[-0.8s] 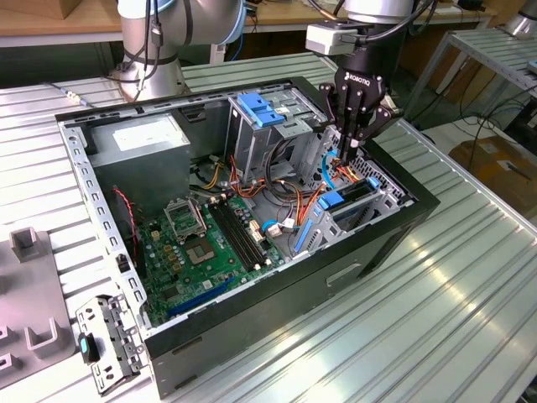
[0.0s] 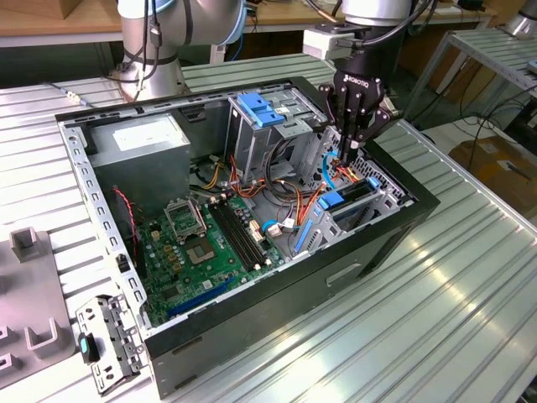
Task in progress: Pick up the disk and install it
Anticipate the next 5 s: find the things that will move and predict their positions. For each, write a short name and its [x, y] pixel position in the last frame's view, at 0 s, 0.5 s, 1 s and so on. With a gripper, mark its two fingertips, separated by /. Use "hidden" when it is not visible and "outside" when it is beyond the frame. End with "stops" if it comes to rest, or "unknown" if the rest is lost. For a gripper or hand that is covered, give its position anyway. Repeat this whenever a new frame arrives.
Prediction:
gripper: [348, 157]/[351, 158] [348, 162]/[352, 164] [346, 164]/[349, 166] [344, 164]/[346, 166] [342, 164]/[345, 166] [342, 163]/[344, 166] [342, 163]/[344, 166] [341, 162]/[343, 165] [343, 166]/[346, 168] [346, 169]/[348, 172] [350, 174]/[352, 177]

